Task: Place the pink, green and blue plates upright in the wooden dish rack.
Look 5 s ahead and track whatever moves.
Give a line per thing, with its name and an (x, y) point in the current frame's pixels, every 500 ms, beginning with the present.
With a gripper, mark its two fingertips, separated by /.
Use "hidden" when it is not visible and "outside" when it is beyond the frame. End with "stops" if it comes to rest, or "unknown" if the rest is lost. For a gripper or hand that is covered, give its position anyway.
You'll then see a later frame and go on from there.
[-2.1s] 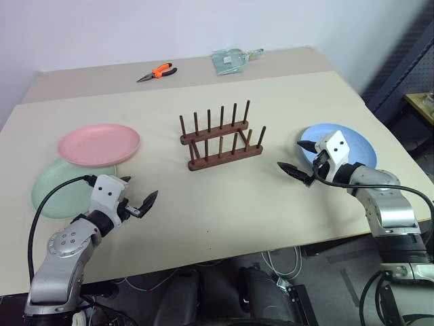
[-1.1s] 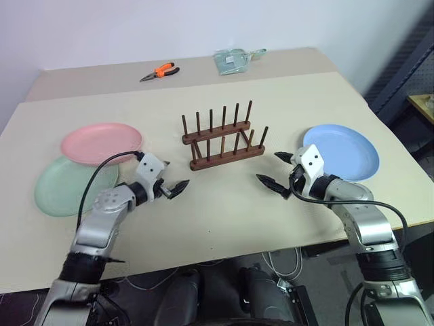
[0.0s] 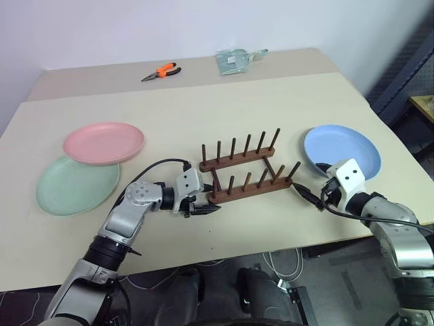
wooden dish rack: (247, 170) (248, 170) (244, 160) (236, 144) (235, 141) (237, 141) stops
pink plate: (104, 143) (105, 143) (104, 144) (99, 146) (99, 146) (99, 145) (118, 130) (183, 91) (234, 62) (240, 68) (272, 55)
left gripper: (216, 187)/(221, 207) (213, 199)/(218, 212) (213, 197)/(217, 202) (206, 174)/(211, 179) (157, 163)/(170, 169) (112, 156)/(121, 160) (92, 147)/(97, 149) (146, 102)/(150, 103) (187, 67)/(195, 66) (173, 76)/(199, 75) (168, 116)/(191, 129)
right gripper: (292, 182)/(315, 164) (285, 190)/(296, 181) (274, 184)/(278, 180) (263, 171)/(269, 164) (253, 173)/(267, 158) (246, 176)/(262, 156) (243, 169)/(257, 152) (235, 130)/(239, 140) (229, 102)/(226, 129) (237, 107)/(242, 112) (265, 83)/(277, 79)

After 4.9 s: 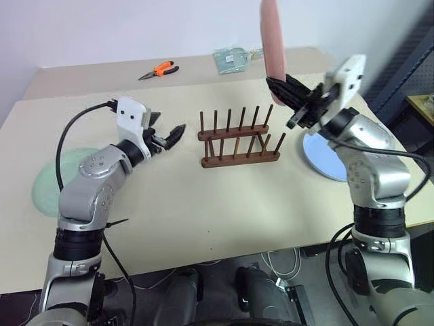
pink plate: (273, 48) (267, 85) (273, 106) (276, 115) (279, 116) (282, 116) (275, 115) (273, 115) (272, 115) (273, 115) (274, 118)
green plate: (75, 183) (73, 183) (73, 183) (74, 183) (80, 180) (91, 171) (177, 109) (206, 94) (215, 88) (230, 81) (236, 99)
left gripper: (161, 113)/(186, 124) (192, 130)/(214, 149) (191, 133)/(214, 154) (159, 144)/(179, 161) (98, 173)/(111, 180) (52, 187)/(58, 185) (136, 100)/(142, 98) (129, 67)/(146, 65) (104, 77)/(135, 77) (168, 153)/(189, 167) (176, 155)/(196, 168)
right gripper: (266, 79)/(277, 75) (263, 102)/(275, 98) (277, 101)/(297, 89) (273, 109)/(294, 87) (232, 145)/(246, 114) (201, 173)/(209, 137) (198, 128)/(196, 153) (197, 126)/(198, 140) (208, 115)/(214, 119) (224, 89)/(237, 87) (233, 96)/(251, 81)

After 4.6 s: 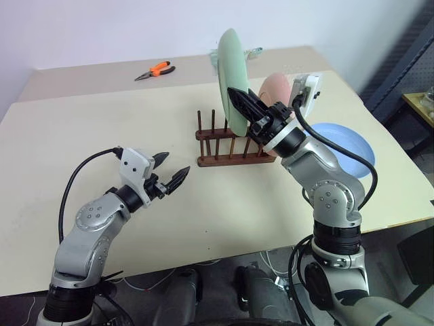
pink plate: (274, 115) (274, 119) (274, 123) (276, 123) (274, 123) (273, 122) (276, 123) (272, 123) (272, 119) (273, 104) (273, 103)
green plate: (233, 82) (237, 103) (240, 121) (242, 121) (240, 121) (239, 120) (242, 121) (238, 121) (239, 119) (248, 113) (251, 111)
blue plate: (336, 151) (338, 152) (340, 152) (342, 153) (349, 136) (364, 109) (300, 18) (216, 39) (216, 44) (217, 51) (219, 90)
left gripper: (170, 153)/(191, 166) (177, 155)/(197, 169) (186, 157)/(205, 172) (197, 160)/(215, 174) (196, 160)/(214, 175) (193, 160)/(211, 175) (156, 147)/(176, 159) (155, 147)/(175, 158) (182, 149)/(199, 162) (205, 163)/(215, 180) (185, 174)/(199, 190)
right gripper: (227, 88)/(241, 86) (234, 99)/(253, 80) (251, 107)/(277, 74) (311, 118)/(347, 95) (317, 144)/(339, 131) (331, 120)/(342, 115) (289, 0)/(300, 0) (217, 2)/(228, 2) (214, 8)/(224, 8) (210, 22)/(221, 23) (212, 81)/(223, 80)

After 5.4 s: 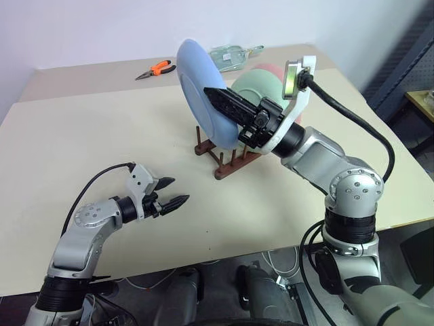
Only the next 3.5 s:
blue plate: (208, 94) (212, 106) (220, 127) (224, 127) stops
left gripper: (175, 179)/(190, 196) (183, 175)/(198, 194) (187, 179)/(201, 198) (192, 183)/(206, 203) (205, 185)/(219, 206) (192, 182)/(208, 202) (166, 177)/(186, 195) (140, 173)/(163, 189)
right gripper: (203, 88)/(216, 87) (210, 96)/(221, 95) (208, 101)/(227, 84) (278, 96)/(284, 88) (291, 118)/(293, 113) (290, 136)/(295, 127) (293, 151)/(303, 137) (295, 166)/(310, 147)

